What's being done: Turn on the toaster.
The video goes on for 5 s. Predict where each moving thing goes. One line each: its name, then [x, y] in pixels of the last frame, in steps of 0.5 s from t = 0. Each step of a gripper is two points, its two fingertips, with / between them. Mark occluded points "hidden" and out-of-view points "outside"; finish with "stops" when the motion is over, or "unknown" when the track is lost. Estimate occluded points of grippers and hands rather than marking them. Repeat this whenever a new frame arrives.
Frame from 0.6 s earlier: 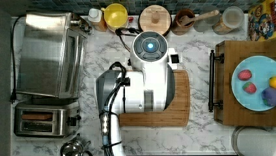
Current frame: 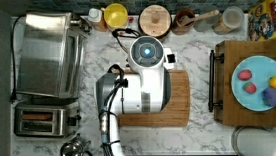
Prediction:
gripper: [144, 71]/[140, 69] [133, 85]/[129, 83] [111, 105]/[108, 105] [97, 118]/[93, 118] [84, 126]/[80, 127] [74, 128]/[70, 129] [75, 123]/[71, 123] [75, 123]/[72, 123] [75, 122]/[71, 122] [77, 121]/[73, 121] [79, 119]/[75, 119]

